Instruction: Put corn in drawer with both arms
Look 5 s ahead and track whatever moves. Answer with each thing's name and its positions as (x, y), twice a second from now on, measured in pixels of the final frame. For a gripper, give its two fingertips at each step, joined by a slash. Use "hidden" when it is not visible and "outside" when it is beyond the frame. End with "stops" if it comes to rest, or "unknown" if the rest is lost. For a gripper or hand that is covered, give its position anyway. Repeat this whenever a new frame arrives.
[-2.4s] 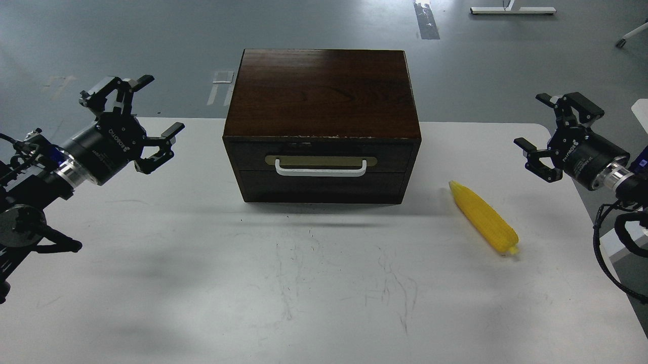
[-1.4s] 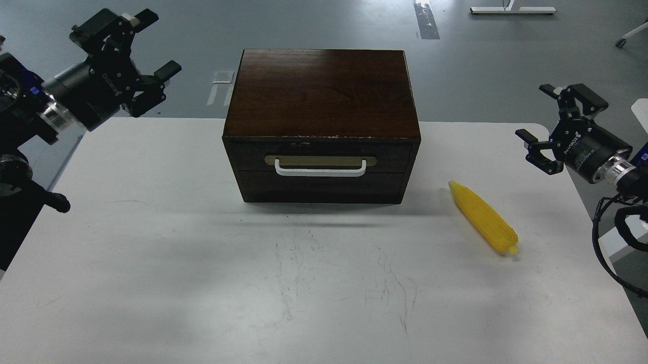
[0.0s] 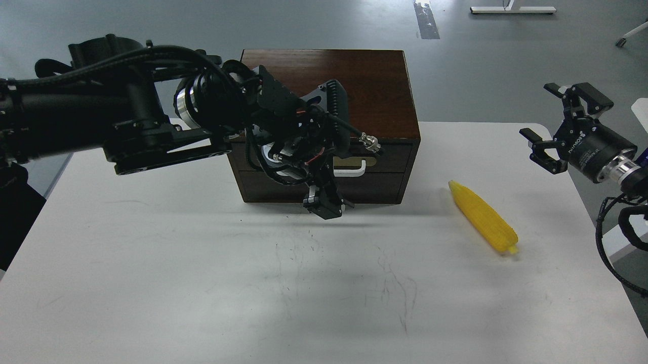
wooden drawer with white handle: (321, 158) (321, 158) (321, 158) (321, 158) (321, 158) (321, 158) (321, 158) (321, 160) (321, 165) (321, 177) (321, 185)
robot's left gripper: (347, 203)/(344, 156) (337, 197)/(334, 152) (334, 205)/(331, 160) (329, 204)/(326, 160) (325, 205)/(322, 162) (324, 207)/(320, 164) (326, 213)/(323, 170) (328, 222)/(327, 179) (337, 236)/(339, 191) (342, 267)/(346, 219) (357, 260)/(361, 209)

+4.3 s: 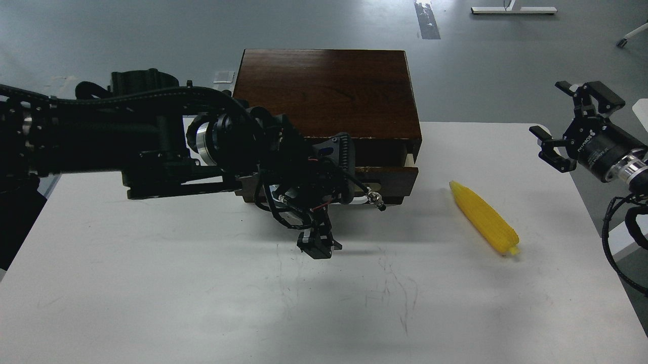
yellow corn cob: (484, 217) (484, 217) (484, 217) (484, 217) (484, 217) (484, 217) (484, 217) (484, 217) (482, 213) (433, 123) (378, 70)
wooden drawer with white handle: (321, 174) (321, 182) stops
robot's left gripper: (341, 256)/(344, 208) (343, 271)/(348, 221) (443, 185)/(420, 141) outside/(275, 17) (140, 24)/(177, 71) (132, 48)/(166, 90) (133, 47)/(168, 89) (135, 48)/(169, 89) (134, 47)/(169, 89) (133, 44)/(167, 86) (129, 39)/(164, 82)
robot's right gripper: (561, 84)/(535, 125) (561, 84)/(535, 125) (564, 83)/(538, 124) (568, 85)/(542, 126) (586, 80)/(557, 122) (530, 109)/(541, 139) (489, 196)/(519, 193) (475, 216)/(503, 209) (483, 225)/(485, 225) (482, 112)/(484, 111) (364, 87)/(365, 86)

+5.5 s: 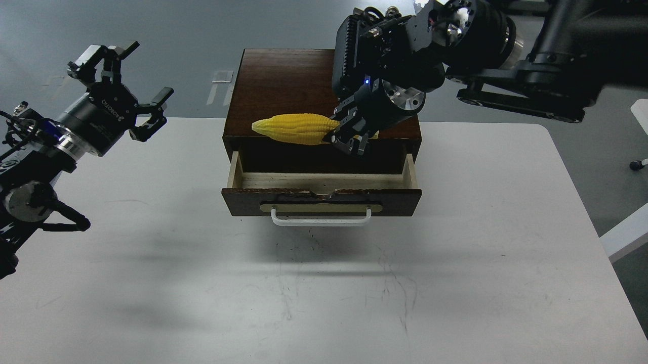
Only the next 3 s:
yellow corn cob: (310, 129) (318, 155) (320, 162) (328, 169) (335, 177) stops
robot's right gripper: (330, 139)/(330, 136) (338, 165)/(338, 158) (340, 177)/(341, 156) (341, 184)/(341, 153) (320, 154)/(324, 120) (331, 16)/(359, 31) (489, 15)/(466, 60)

